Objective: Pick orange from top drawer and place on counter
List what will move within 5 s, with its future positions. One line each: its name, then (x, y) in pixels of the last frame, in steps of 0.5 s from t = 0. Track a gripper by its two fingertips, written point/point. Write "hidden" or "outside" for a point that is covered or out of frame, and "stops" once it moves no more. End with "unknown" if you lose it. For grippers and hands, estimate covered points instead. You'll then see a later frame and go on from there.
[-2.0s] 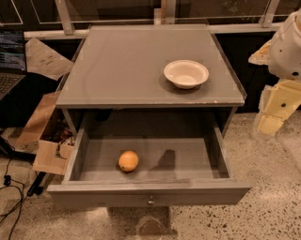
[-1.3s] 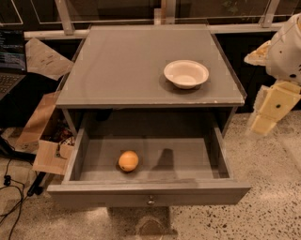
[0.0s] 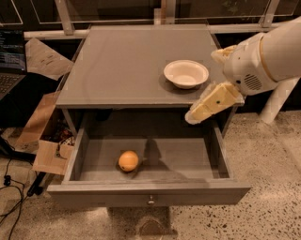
robot gripper: (189, 119)/(212, 55) (178, 129)/(202, 71) (155, 137)/(177, 86) (142, 142)/(162, 95) (139, 147)/(160, 101) (137, 152)/(160, 107) (132, 160)/(156, 117) (115, 164)/(142, 122) (110, 165)/(137, 123) (111, 165)/(137, 126) (116, 168)/(140, 136)

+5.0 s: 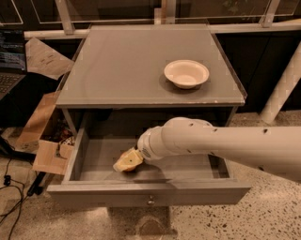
orange: (128, 161) (128, 161) (128, 161) (128, 161) (128, 161) (130, 160) (130, 159) (128, 156) (127, 149) (126, 140) (122, 129)
robot gripper: (116, 168)/(140, 136) (119, 170)/(141, 141) (116, 171)/(139, 143) (115, 172)/(137, 145) (114, 171)/(136, 147) (119, 165)/(131, 152) (119, 164)/(131, 152) (118, 161)/(130, 148) (116, 156)/(129, 140) (115, 148)/(128, 130) (111, 137)/(124, 119)

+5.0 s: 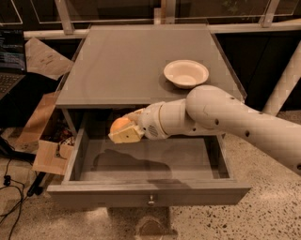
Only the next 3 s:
orange: (122, 129) (114, 114) (106, 99) (105, 91) (108, 88) (108, 84) (108, 85)
robot gripper: (111, 137)/(124, 119) (103, 123)/(117, 103) (95, 107)/(110, 88) (94, 98)/(108, 81) (95, 92)/(110, 78) stops

